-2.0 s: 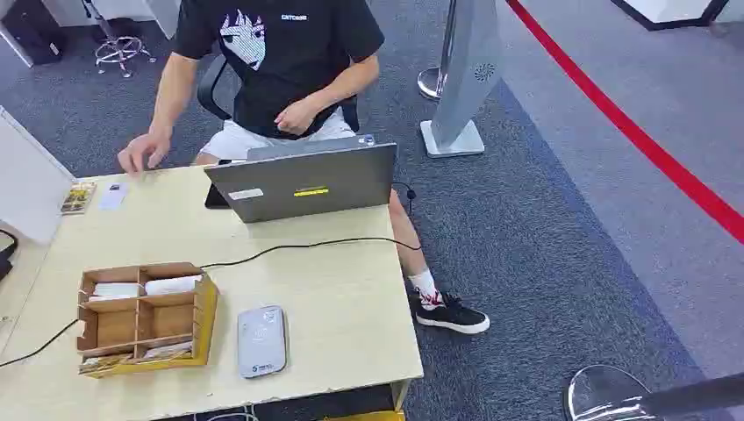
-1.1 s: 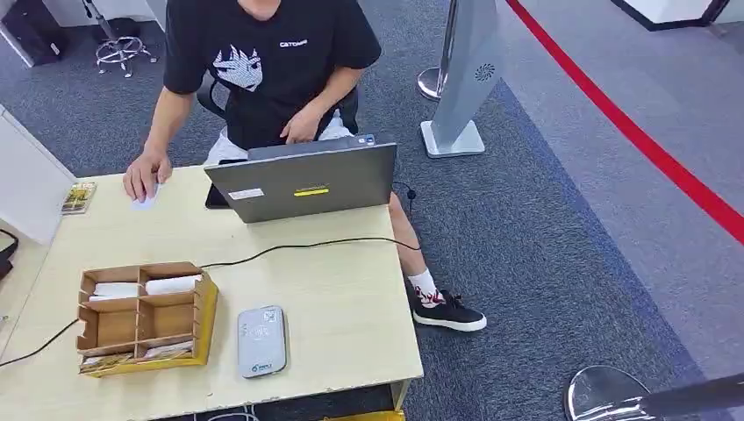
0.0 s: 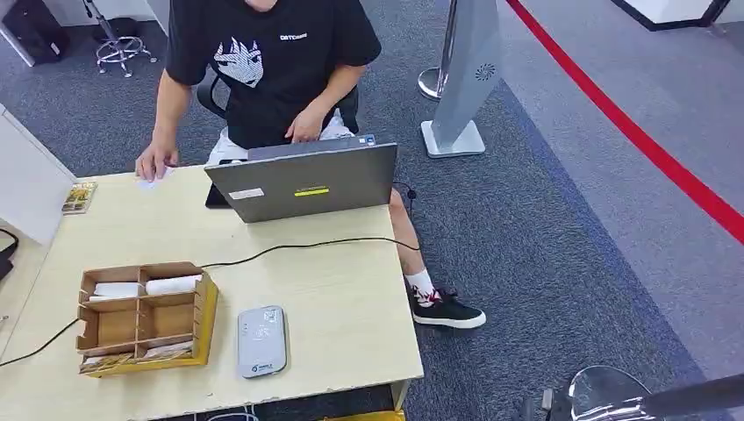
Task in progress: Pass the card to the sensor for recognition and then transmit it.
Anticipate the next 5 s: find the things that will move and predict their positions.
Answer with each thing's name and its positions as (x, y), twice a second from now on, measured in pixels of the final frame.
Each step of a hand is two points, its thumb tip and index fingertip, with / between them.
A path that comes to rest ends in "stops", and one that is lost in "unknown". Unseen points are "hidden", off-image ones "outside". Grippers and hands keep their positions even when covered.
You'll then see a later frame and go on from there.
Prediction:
white ID card: (152, 177) (153, 143) (156, 153) (143, 176) (86, 246) (41, 317) (42, 323) (43, 306) (44, 289) (107, 301) (184, 324)
left robot hand: outside outside outside (58, 351)/(0, 358) (49, 341)/(0, 323) (45, 342)/(3, 307) (55, 330)/(19, 256) (50, 314)/(30, 263) (46, 297)/(40, 269) (105, 308)/(106, 292) (181, 330)/(182, 317)
right robot hand: (523, 409)/(537, 398) (511, 407)/(523, 393) (498, 404)/(510, 390) (482, 392)/(496, 378) (462, 357)/(480, 346) (449, 353)/(476, 335) (458, 341)/(483, 320) (506, 314)/(531, 300) (553, 288)/(578, 279) (561, 279)/(588, 272) (550, 282)/(578, 275)
human hand on the left: (160, 177)/(150, 180) (149, 131)/(148, 145) (155, 139)/(150, 151) (146, 160)/(138, 169) (90, 231)/(79, 237) (47, 303)/(29, 302) (47, 310)/(31, 309) (56, 274)/(40, 271) (65, 238)/(49, 234) (80, 229)/(62, 224) (93, 236)/(73, 231)

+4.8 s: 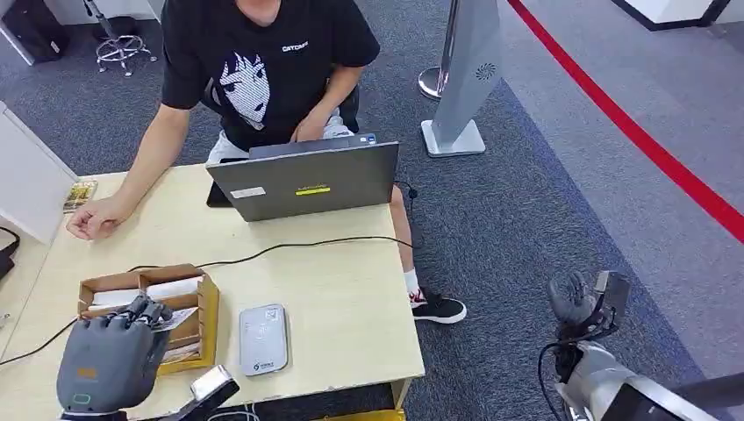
white ID card: (170, 319) (206, 333) (207, 355) (206, 360) (206, 365) (188, 287) (163, 271) (116, 277) (74, 287) (66, 280) (109, 240)
left robot hand: (166, 324)/(167, 312) (203, 338)/(205, 324) (223, 356)/(226, 342) (223, 362)/(225, 348) (223, 367)/(224, 355) (183, 298)/(184, 277) (156, 283)/(156, 263) (113, 285)/(114, 270) (71, 296)/(70, 284) (74, 310)/(49, 265) (82, 318)/(44, 261)
right robot hand: (551, 280)/(579, 273) (549, 285)/(577, 277) (555, 287)/(582, 280) (558, 287)/(586, 280) (561, 287)/(589, 279) (550, 282)/(579, 273) (543, 279)/(571, 270) (537, 324)/(557, 316) (532, 378)/(558, 359) (559, 396)/(585, 377) (578, 380)/(610, 363)
human hand on the left: (91, 235)/(72, 230) (95, 237)/(74, 233) (96, 237)/(76, 234) (97, 237)/(76, 234) (98, 237)/(77, 234) (110, 219)/(96, 221) (131, 206)/(134, 217) (109, 247)/(106, 253) (79, 277)/(70, 277) (72, 268)/(62, 267) (111, 230)/(101, 232)

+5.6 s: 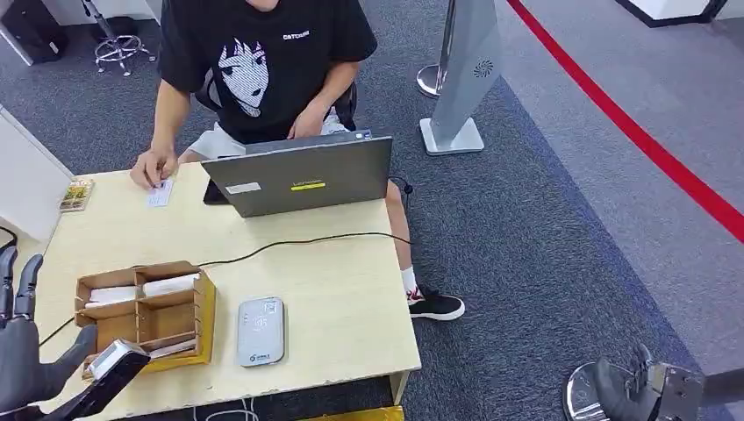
left robot hand: (92, 328)/(38, 256) (106, 348)/(65, 274) (137, 407)/(135, 329) (145, 411)/(144, 333) (142, 392)/(128, 313) (105, 383)/(70, 304) (128, 386)/(100, 311) (139, 384)/(119, 309) (150, 383)/(138, 307) (156, 382)/(151, 306) (155, 384)/(153, 307)
right robot hand: (601, 362)/(641, 345) (625, 355)/(671, 347) (641, 354)/(692, 344) (638, 350)/(688, 342) (636, 350)/(684, 341) (614, 338)/(661, 324) (595, 336)/(638, 320) stops

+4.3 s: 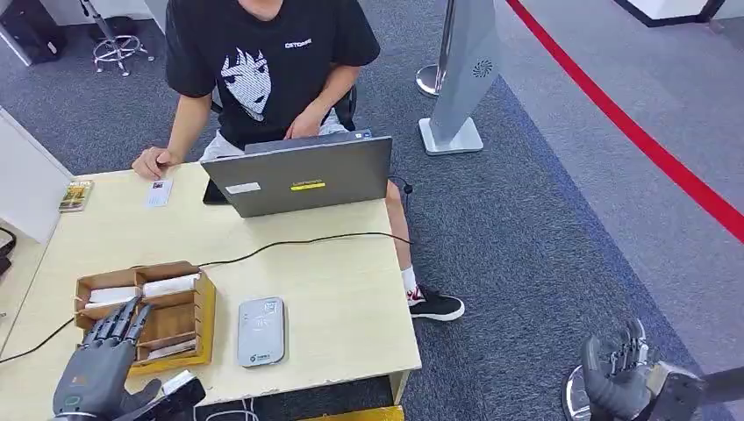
yellow printed card: hidden hidden hidden hidden hidden hidden (101, 292) (70, 271) (65, 245) (70, 219) (73, 198)
left robot hand: (157, 381)/(150, 306) (156, 383)/(152, 307) (155, 385)/(154, 308) (155, 376)/(156, 324) (150, 361)/(153, 338) (148, 353)/(152, 340) (93, 306)/(105, 289) (47, 276)/(61, 257) outside outside outside
right robot hand: (591, 337)/(635, 321) (591, 337)/(636, 322) (592, 337)/(637, 322) (592, 337)/(638, 322) (588, 339)/(634, 323) (582, 341)/(626, 323) (580, 342)/(621, 324) (574, 340)/(613, 321) (573, 347)/(613, 329) (575, 357)/(616, 342) (577, 365)/(617, 351)
human hand on the left: (162, 176)/(155, 179) (162, 176)/(155, 179) (162, 176)/(155, 179) (153, 227)/(126, 241) (148, 263)/(112, 281) (149, 263)/(112, 281) (149, 263)/(113, 277) (119, 231)/(86, 259) (104, 213)/(79, 235) (95, 199)/(79, 210) (88, 188)/(79, 191)

